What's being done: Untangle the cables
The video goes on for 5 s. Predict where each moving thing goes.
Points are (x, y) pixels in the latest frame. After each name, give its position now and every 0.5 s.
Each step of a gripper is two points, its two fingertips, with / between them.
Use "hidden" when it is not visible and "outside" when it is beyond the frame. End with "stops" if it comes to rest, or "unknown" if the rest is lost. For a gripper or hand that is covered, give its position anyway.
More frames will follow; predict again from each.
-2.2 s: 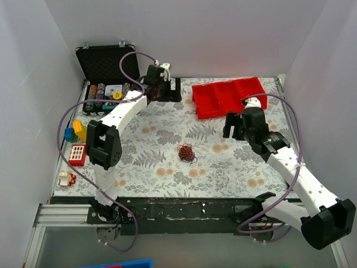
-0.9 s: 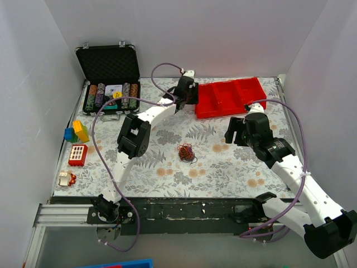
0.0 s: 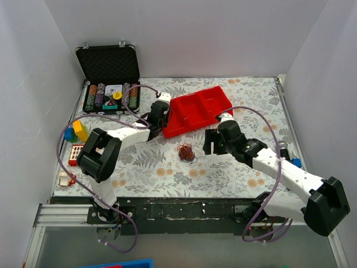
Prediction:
red three-compartment tray: (197, 111) (192, 122) (190, 132) stops
orange cable: (186, 152) (183, 157) (181, 164) (181, 172) (183, 173) stops
orange cable: (186, 152) (183, 158) (181, 164) (181, 173) (183, 174) stops
black cable: (187, 154) (185, 159) (182, 165) (183, 174) (184, 175) stops
thin purple cable: (186, 154) (184, 159) (182, 165) (182, 173) (184, 175) stops
dark brown cable: (186, 154) (184, 159) (182, 165) (182, 173) (184, 175) stops
robot's left gripper: (158, 117)/(163, 118) (151, 125)/(157, 127) (149, 131)/(154, 134) (142, 124)/(159, 134) (165, 142)/(175, 160) (176, 162)/(184, 175) (177, 165)/(184, 171) (181, 169)/(182, 169) (180, 168)/(180, 168) (176, 164)/(183, 170) (180, 169)/(184, 171)
robot's right gripper: (204, 147)/(218, 146) (184, 157)/(199, 152) (181, 169)/(186, 167) (182, 180)/(194, 175) (192, 179)/(201, 176) (198, 180)/(205, 178) (198, 180)/(205, 178) (198, 179)/(203, 177) (193, 173)/(202, 169) (187, 176)/(194, 172) (187, 173)/(189, 173)

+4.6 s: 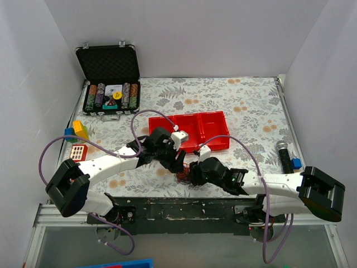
orange cable: (184, 174) (184, 175) (184, 175) (184, 175) (183, 174) (182, 174) (180, 173) (179, 173) (177, 173) (182, 174) (177, 148)
orange cable: (184, 175) (184, 176) (184, 176) (184, 176) (183, 176) (182, 175) (180, 174) (179, 174) (178, 175) (185, 177) (188, 166)
black cable: (185, 176) (184, 177) (184, 177) (184, 177) (183, 177) (182, 176) (181, 175) (180, 175) (179, 176) (187, 180) (193, 174)
thin purple cable: (184, 175) (184, 176) (184, 176) (184, 176) (183, 176) (182, 175) (181, 175) (180, 175) (179, 176) (187, 180) (193, 175)
dark brown cable: (184, 175) (184, 176) (184, 176) (184, 176) (183, 176) (182, 175) (181, 175) (180, 175) (179, 176) (186, 179) (191, 171)
robot's left gripper: (176, 164)/(183, 170) (181, 169)/(184, 171) (182, 169)/(183, 169) (180, 166)/(181, 167) (180, 166)/(187, 169) (185, 166)/(186, 166) (180, 165)/(180, 165) (175, 167)/(176, 167) (174, 165)/(174, 166) (172, 154)/(172, 154) (166, 121)/(167, 122)
robot's right gripper: (187, 176)/(193, 173) (187, 173)/(188, 172) (189, 174)/(189, 174) (195, 175)/(195, 175) (191, 175)/(194, 173) (194, 178)/(197, 176) (191, 180)/(196, 176) (180, 175)/(185, 172) (183, 176)/(183, 176) (196, 181)/(196, 181) (202, 182)/(202, 182)

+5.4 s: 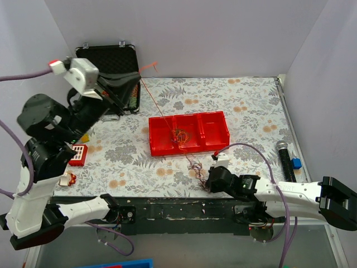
orange cable: (173, 128) (167, 130) (162, 136) (160, 141) (160, 143) (157, 135) (129, 121) (91, 107) (87, 101) (126, 102) (146, 97)
orange cable: (190, 157) (188, 163) (185, 172) (183, 178) (180, 178) (183, 179) (194, 178) (198, 178) stops
black cable: (196, 170) (192, 172) (187, 176) (182, 179) (178, 180) (179, 181) (189, 179) stops
thin purple cable: (197, 171) (194, 172) (189, 175) (186, 177) (183, 177) (185, 179) (194, 178) (196, 176) stops
dark brown cable: (194, 165) (189, 168) (184, 175) (180, 180) (176, 182) (177, 182) (186, 176) (188, 174) stops
robot's left gripper: (138, 72)/(140, 73) (121, 36)/(122, 37) (109, 56)/(111, 57) (138, 73)/(140, 74) (133, 75)/(134, 77) (124, 71)/(125, 72) (22, 15)/(25, 16) outside (57, 17)/(60, 18) (86, 21)/(88, 22) (131, 19)/(133, 20)
robot's right gripper: (207, 183)/(207, 183) (205, 176)/(205, 176) (206, 178)/(217, 177) (195, 174)/(205, 170) (186, 175)/(196, 169) (187, 171)/(191, 170) (204, 180)/(207, 180) (207, 183)/(211, 183) (204, 180)/(215, 179) (203, 175)/(213, 173) (204, 175)/(214, 173)

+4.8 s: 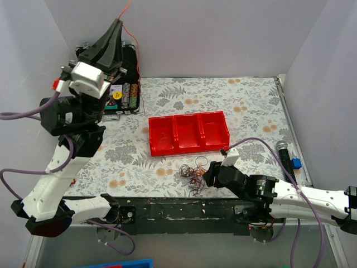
orange cable: (143, 99) (153, 93) (150, 99) (154, 101) (155, 108) (160, 114) (165, 120) (165, 122) (166, 125) (164, 132) (163, 135)
robot's left gripper: (118, 18)/(120, 19) (131, 16)/(133, 17) (136, 17)/(137, 18) (155, 45)/(156, 46) (154, 45)/(156, 46) (164, 60)/(165, 60) (163, 80)/(164, 80) (171, 93)/(172, 94) (179, 102)/(180, 103) (157, 110)/(158, 111) (155, 113)/(156, 114)

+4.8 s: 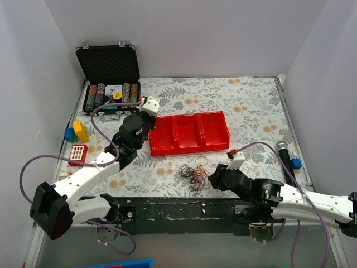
orange cable: (199, 178) (199, 178) (199, 178) (199, 178) (199, 178) (199, 178) (199, 178) (199, 178) (199, 177) (200, 170) (190, 186)
black cable: (192, 178) (192, 178) (192, 178) (192, 178) (192, 178) (192, 178) (192, 178) (192, 178) (193, 177) (198, 172) (197, 175)
thin purple cable: (196, 175) (196, 175) (196, 175) (196, 175) (196, 175) (196, 175) (196, 175) (196, 175) (196, 173) (200, 165) (197, 166)
dark brown cable: (189, 173) (189, 173) (189, 173) (189, 173) (189, 173) (189, 173) (189, 173) (189, 173) (189, 171) (198, 165) (197, 168)
robot's left gripper: (152, 107)/(153, 108) (157, 125)/(158, 125) (160, 128)/(163, 130) (159, 124)/(169, 133) (189, 150)/(195, 166) (196, 149)/(202, 166) (200, 153)/(202, 163) (202, 159)/(202, 166) (202, 159)/(202, 160) (206, 149)/(206, 150) (205, 153)/(205, 154)
robot's right gripper: (209, 177)/(217, 176) (209, 178)/(217, 177) (209, 177)/(217, 176) (209, 176)/(217, 176) (212, 176)/(220, 176) (212, 175)/(220, 175) (213, 174)/(220, 174) (213, 174)/(221, 174) (214, 174)/(220, 173) (212, 175)/(222, 174) (206, 169)/(218, 166)

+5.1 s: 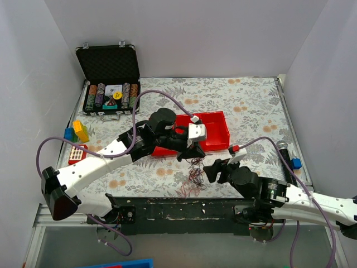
orange cable: (189, 190) (185, 200) stops
black cable: (196, 176) (194, 185) (188, 188) stops
thin purple cable: (196, 167) (199, 162) (210, 138) (209, 145) (210, 148) (205, 148) (208, 145) (212, 137) (208, 126) (199, 121) (191, 123)
dark brown cable: (196, 169) (199, 165) (197, 150) (207, 152) (208, 156) (201, 156) (208, 154) (214, 158) (214, 163) (208, 167) (206, 167)
robot's left gripper: (205, 155)/(205, 156) (206, 150)/(206, 152) (209, 123)/(210, 125) (207, 132)/(207, 133) (206, 134)/(206, 135) (205, 136)/(205, 138) (205, 137)/(205, 138) (204, 123)/(205, 125) (204, 94)/(205, 96) (195, 105)/(196, 106) (187, 103)/(187, 104)
robot's right gripper: (204, 167)/(216, 163) (195, 171)/(207, 167) (201, 181)/(211, 179) (202, 163)/(213, 160) (198, 164)/(209, 158) (199, 159)/(209, 154) (202, 155)/(208, 153) (210, 162)/(216, 161) (212, 175)/(217, 174) (210, 171)/(223, 170) (209, 168)/(223, 167)

